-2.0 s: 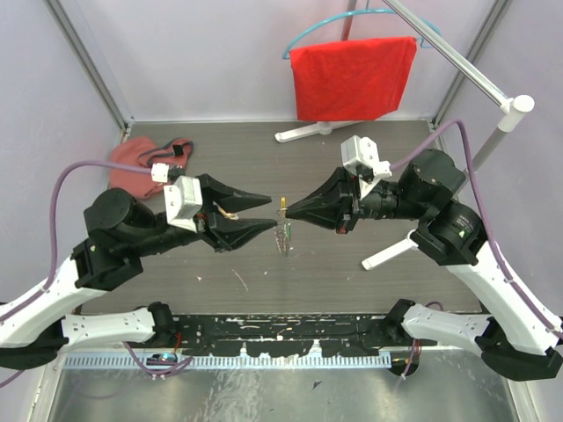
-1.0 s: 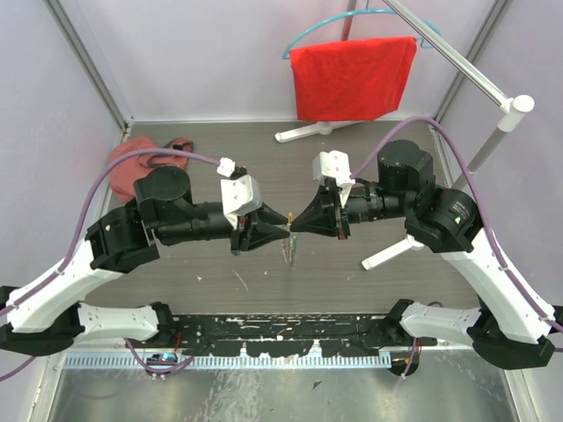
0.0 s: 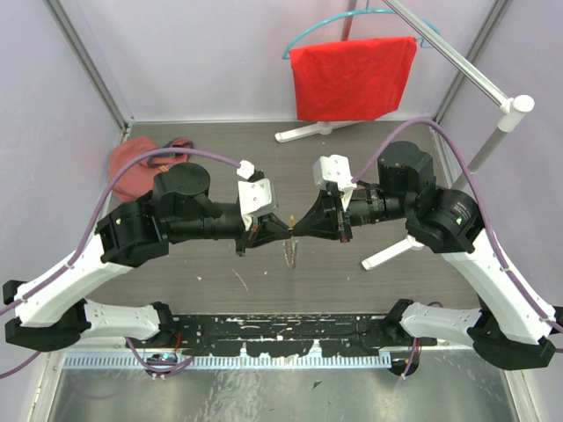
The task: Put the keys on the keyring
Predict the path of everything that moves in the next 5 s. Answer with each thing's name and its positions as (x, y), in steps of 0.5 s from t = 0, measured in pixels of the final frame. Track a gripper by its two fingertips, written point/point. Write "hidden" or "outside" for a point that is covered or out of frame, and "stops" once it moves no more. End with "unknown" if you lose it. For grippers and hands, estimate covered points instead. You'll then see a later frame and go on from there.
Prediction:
large metal keyring with yellow sleeve: (290, 243) (290, 242) (287, 238) (285, 234) (284, 228) (279, 226) (279, 224) stops
key with green tag: (295, 243) (295, 241) (292, 235) (289, 230) (288, 224) (284, 220) (283, 218) stops
robot's left gripper: (291, 233)/(291, 233) (290, 231)/(290, 231) (290, 225)/(290, 225) (284, 222)/(284, 222) (283, 215)/(283, 215) (279, 212)/(279, 212) (276, 212)/(276, 212) (275, 207)/(275, 207) stops
robot's right gripper: (292, 231)/(292, 231) (291, 231)/(291, 230) (293, 228)/(293, 219) (302, 221)/(305, 204) (301, 217)/(303, 200) (298, 214)/(301, 198) (296, 212)/(298, 196) (284, 209)/(285, 196) (282, 207)/(283, 199) (282, 209)/(282, 202) (283, 206)/(283, 206)

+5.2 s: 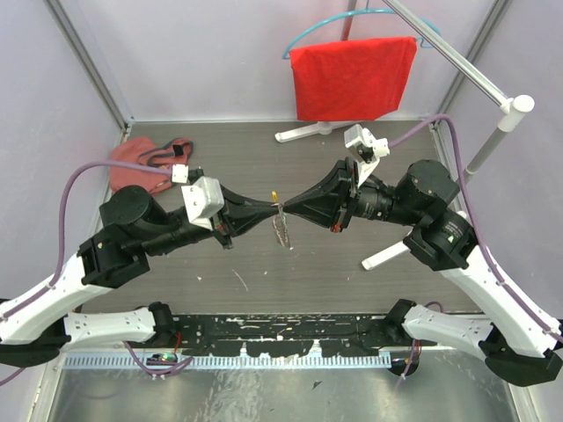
key with green tag: (282, 215) (283, 215) (284, 214) (285, 210) (287, 203) (286, 190) (288, 199) (291, 209) (291, 212) stops
robot's right gripper: (284, 205)/(284, 205) (286, 204)/(286, 204) (285, 204)/(285, 204) (286, 200)/(286, 199) (287, 196)/(287, 193) (289, 200)/(292, 187) (298, 207)/(301, 183) (304, 208)/(308, 182) (306, 210)/(310, 184) (311, 220)/(315, 195) (310, 221)/(314, 196)

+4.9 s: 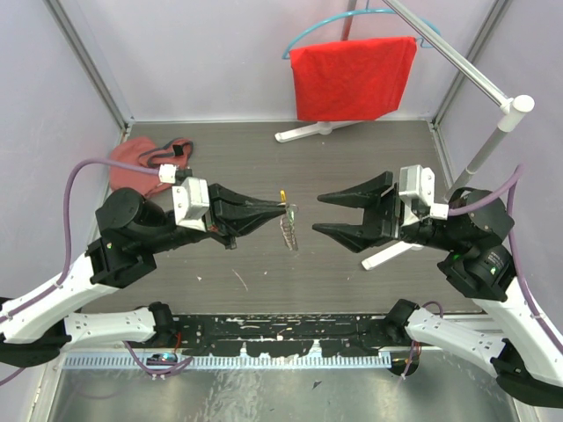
large metal keyring with yellow sleeve: (288, 222) (289, 227) (291, 232) stops
key with green tag: (291, 215) (293, 221) (295, 227) (294, 226) stops
robot's left gripper: (285, 207)/(285, 207) (289, 214)/(289, 214) (290, 217)/(290, 217) (290, 217)/(290, 217) (291, 217)/(291, 217) (290, 215)/(291, 225) (283, 216)/(284, 226) (285, 217)/(286, 227) (284, 210)/(286, 225) (288, 215)/(290, 222) (289, 218)/(289, 218)
robot's right gripper: (311, 221)/(315, 196) (294, 218)/(295, 195) (302, 221)/(302, 201) (292, 218)/(291, 202) (291, 215)/(290, 212) (291, 216)/(291, 216) (291, 218)/(291, 218) (290, 218)/(290, 218) (290, 218)/(290, 218) (290, 218)/(290, 218) (291, 222)/(290, 208)

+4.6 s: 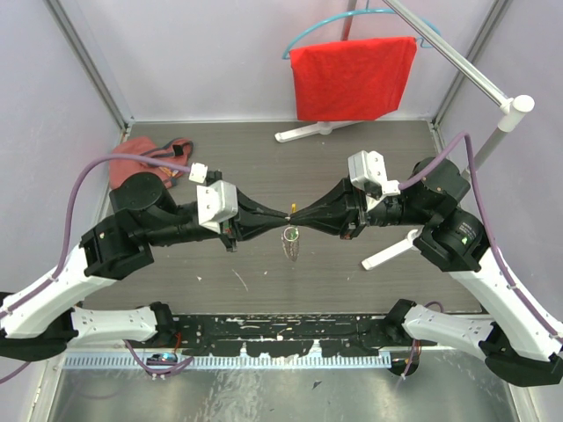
large metal keyring with yellow sleeve: (290, 234) (288, 232) (285, 224) (283, 218) stops
key with green tag: (291, 231) (290, 228) (288, 218) (288, 212) (288, 211) (289, 209) (289, 208) (288, 208) (288, 210) (289, 212) (291, 213)
robot's left gripper: (289, 219)/(289, 219) (287, 217)/(287, 217) (283, 208)/(283, 208) (281, 201)/(281, 201) (282, 199)/(282, 199) (283, 199)/(283, 199) stops
robot's right gripper: (290, 218)/(290, 218) (295, 219)/(296, 199) (304, 205)/(308, 187) (297, 201)/(301, 188) (293, 201)/(298, 189) (291, 199)/(293, 194) (291, 199)/(291, 199) (290, 199)/(290, 199) (289, 199)/(289, 199) (294, 206)/(297, 195) (309, 205)/(313, 187)

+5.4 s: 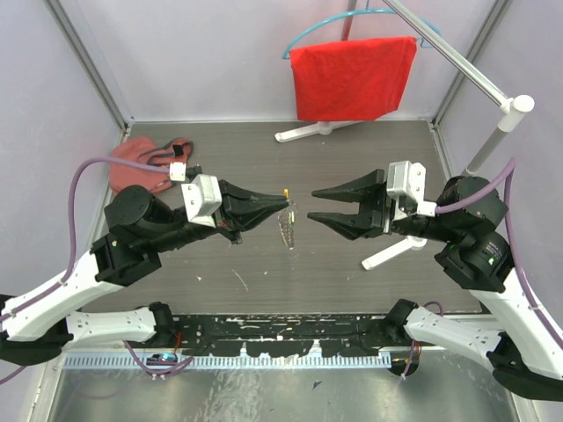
large metal keyring with yellow sleeve: (286, 221) (287, 222) (288, 225) (289, 228) (291, 231) (292, 234) (293, 233) (296, 235) (301, 242) stops
key with green tag: (292, 215) (292, 217) (293, 221) (295, 225) (294, 229) (292, 232) (296, 228) (297, 229) (300, 236) stops
robot's left gripper: (288, 200)/(288, 200) (287, 202)/(287, 202) (292, 209)/(292, 209) (293, 213)/(293, 213) (293, 213)/(293, 213) (293, 213)/(293, 217) (288, 207)/(290, 226) (283, 209)/(287, 237) (294, 216)/(297, 236) (298, 223)/(300, 235) (299, 226)/(300, 233)
robot's right gripper: (306, 211)/(309, 192) (304, 220)/(306, 201) (300, 220)/(300, 201) (295, 217)/(295, 204) (294, 214)/(294, 214) (295, 214)/(295, 214) (298, 214)/(298, 214) (299, 216)/(299, 216) (302, 226)/(302, 226) stops

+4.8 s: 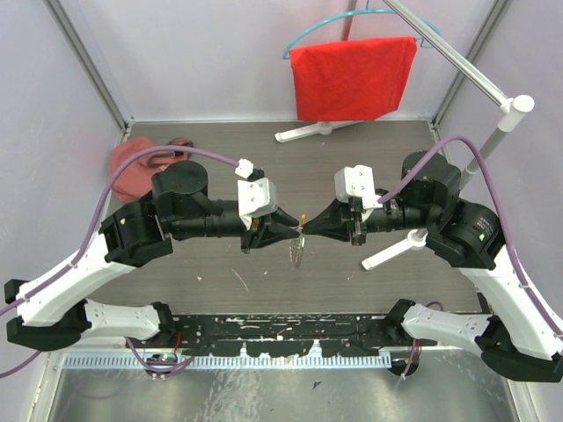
large metal keyring with yellow sleeve: (298, 242) (297, 244) (294, 237) (289, 231) (282, 216) (282, 213) (282, 212) (282, 212) (283, 215) (283, 220) (282, 222)
key with green tag: (302, 239) (303, 240) (300, 233) (292, 223) (288, 208) (287, 203) (286, 200) (285, 200) (288, 201) (288, 204) (289, 207)
robot's left gripper: (299, 225)/(300, 233) (300, 230)/(300, 230) (298, 226)/(298, 226) (288, 214)/(288, 214) (283, 200)/(283, 200) (283, 195)/(283, 195) (283, 194)/(283, 194) (283, 195)/(283, 195) (284, 197)/(284, 197) (284, 204)/(284, 204) (284, 207)/(284, 207)
robot's right gripper: (302, 229)/(302, 229) (302, 229)/(302, 229) (308, 229)/(309, 210) (312, 205)/(318, 188) (301, 192)/(308, 182) (292, 195)/(294, 191) (289, 197)/(290, 196) (292, 196)/(292, 196) (293, 197)/(294, 197) (295, 200)/(295, 200) (295, 203)/(295, 203)

